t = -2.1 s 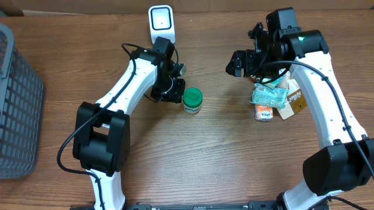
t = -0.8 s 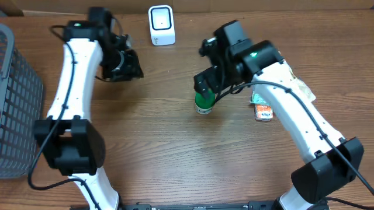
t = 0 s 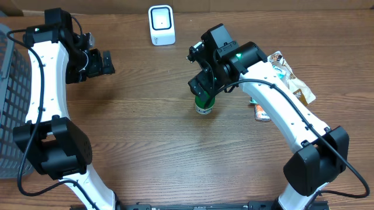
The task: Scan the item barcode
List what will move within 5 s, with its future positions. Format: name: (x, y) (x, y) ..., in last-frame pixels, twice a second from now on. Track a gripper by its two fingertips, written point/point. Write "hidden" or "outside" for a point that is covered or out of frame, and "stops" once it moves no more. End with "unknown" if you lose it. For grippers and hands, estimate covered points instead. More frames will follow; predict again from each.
green-lidded jar: (204, 101) (204, 101) (204, 101) (205, 101) (205, 100) (203, 99) (189, 93) (190, 70) (192, 56) hidden hidden
robot's right gripper: (195, 91)/(215, 72) (190, 102)/(208, 82) (195, 105)/(213, 87) (199, 104)/(214, 92) (199, 104)/(215, 93) (201, 103)/(212, 97) (186, 88)/(198, 84) (192, 57)/(197, 61) (198, 53)/(203, 57) (191, 37)/(203, 32) (170, 2)/outside

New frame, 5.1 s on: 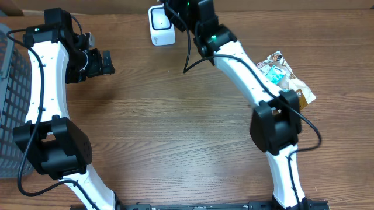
green-lidded jar: hidden (170, 2) (169, 4) (169, 4) (170, 4) (179, 21) (209, 74) (230, 103) (237, 97) (244, 90) (245, 89)
robot's right gripper: (169, 6)/outside (165, 12)/outside (165, 8)/outside (165, 8)/outside (165, 11)/outside (183, 33)/(195, 18) (207, 96)/(217, 86) (233, 92)/(246, 88) (241, 88)/(255, 84) (232, 90)/(258, 82) (237, 66)/(268, 61)

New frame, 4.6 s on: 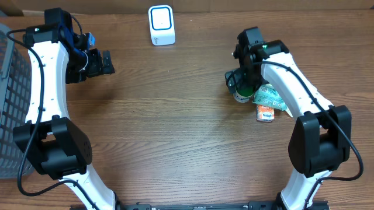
robot's left gripper: (87, 79)/(114, 71) (87, 79)/(114, 71) (87, 79)/(114, 71) (87, 79)/(114, 71) (87, 79)/(114, 71) (87, 79)/(114, 71) (87, 79)/(114, 71) (87, 79)/(114, 71) (87, 79)/(114, 71) (88, 75)/(117, 68) (95, 92)/(129, 93)
robot's right gripper: (232, 88)/(258, 80) (240, 62)/(274, 58) (260, 70)/(298, 68) (266, 69)/(305, 68) (283, 72)/(321, 72) (274, 95)/(308, 92) (264, 114)/(294, 110) (260, 119)/(289, 116) stops

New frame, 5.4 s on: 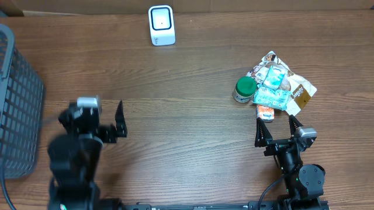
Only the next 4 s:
robot's left gripper: (84, 101)/(120, 102) (96, 119)/(129, 121) stops

